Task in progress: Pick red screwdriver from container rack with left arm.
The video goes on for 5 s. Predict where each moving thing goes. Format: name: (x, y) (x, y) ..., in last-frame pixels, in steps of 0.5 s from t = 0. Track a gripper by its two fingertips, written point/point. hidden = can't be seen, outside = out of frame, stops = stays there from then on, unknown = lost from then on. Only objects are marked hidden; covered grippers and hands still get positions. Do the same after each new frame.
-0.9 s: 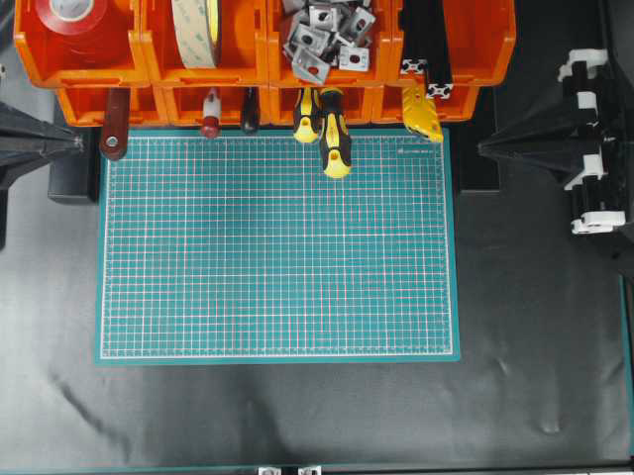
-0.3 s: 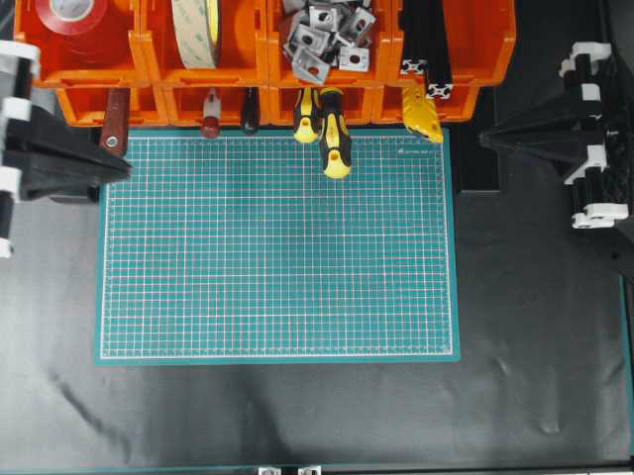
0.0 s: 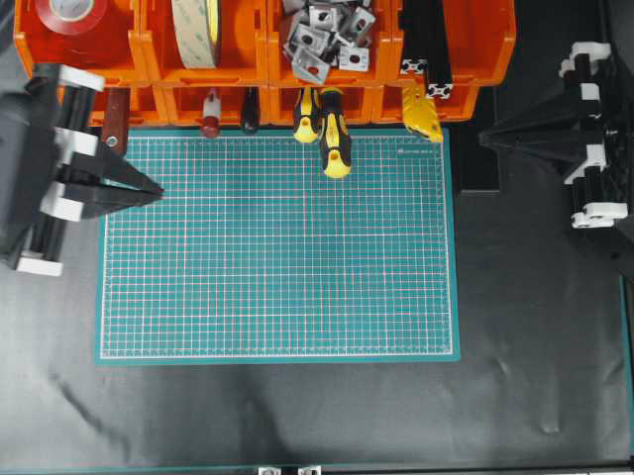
red screwdriver: (212, 87) (212, 87) (212, 87) (212, 87) (212, 87) (212, 87) (212, 87) (213, 94) (215, 105) (248, 208) (285, 275)
robot's left gripper: (161, 185)/(159, 193) (191, 150)/(191, 157) (213, 154)/(214, 159) (217, 148)/(217, 154) (217, 98)/(227, 167) (211, 98)/(218, 165) (213, 91)/(220, 158) (215, 105)/(219, 134) (218, 111)/(223, 138) (220, 226)/(219, 250) (266, 320)/(258, 337)
robot's right gripper: (489, 144)/(489, 133) (487, 150)/(487, 140) (488, 150)/(488, 139) (489, 155)/(488, 144) (494, 165)/(493, 155) (499, 167)/(498, 156) (499, 168)/(498, 158) (498, 170)/(497, 159) (498, 170)/(497, 160) (513, 167)/(512, 156) (525, 166)/(524, 155)

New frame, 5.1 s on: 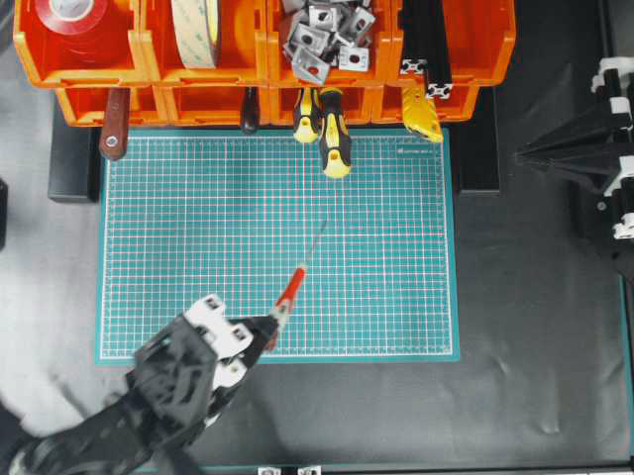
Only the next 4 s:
red screwdriver: (293, 287) (294, 241) (294, 220) (300, 223) (311, 239) (318, 249) stops
robot's left gripper: (275, 323)/(267, 338) (289, 260)/(280, 277) (288, 227)/(280, 244) (294, 224)/(270, 282) (257, 217)/(258, 290) (131, 173)/(136, 255) (24, 123)/(15, 201) (17, 97)/(16, 180) (0, 64)/(5, 145)
robot's right gripper: (525, 165)/(524, 154) (524, 160)/(524, 149) (524, 150)/(524, 139) (524, 147)/(524, 137) (525, 148)/(524, 138) (527, 147)/(527, 137) (535, 143)/(534, 133) stops

